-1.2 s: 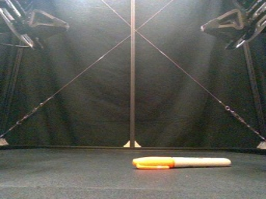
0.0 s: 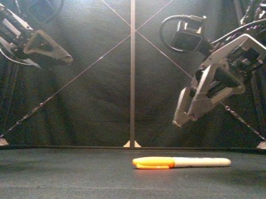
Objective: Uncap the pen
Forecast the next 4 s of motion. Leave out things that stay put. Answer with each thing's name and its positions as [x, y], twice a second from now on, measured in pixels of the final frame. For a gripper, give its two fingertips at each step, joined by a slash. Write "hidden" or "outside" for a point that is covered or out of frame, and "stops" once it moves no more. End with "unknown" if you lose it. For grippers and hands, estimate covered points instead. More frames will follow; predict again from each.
white marker pen body: [188, 162] [188, 162] [190, 162] [158, 124] [128, 91] [123, 80] [122, 76] [124, 78] [130, 79]
orange pen cap: [153, 163] [153, 163] [152, 162] [128, 121] [105, 84] [102, 72] [101, 67] [98, 68] [89, 65]
robot's left gripper: [63, 57]/[58, 52] [67, 63]/[53, 51] [70, 62]/[58, 49] [88, 59]/[84, 47] [93, 66]/[90, 49] [92, 75]/[93, 57] [92, 74]/[94, 60] [91, 70]/[92, 65] [79, 66]/[79, 61]
robot's right gripper: [190, 98]/[173, 108] [212, 130]/[189, 135] [211, 145]/[199, 145] [160, 104]/[158, 106] [137, 82]/[136, 85] [133, 73]/[133, 76] [133, 70]/[132, 72] [133, 71]/[133, 73] [141, 72]/[140, 75]

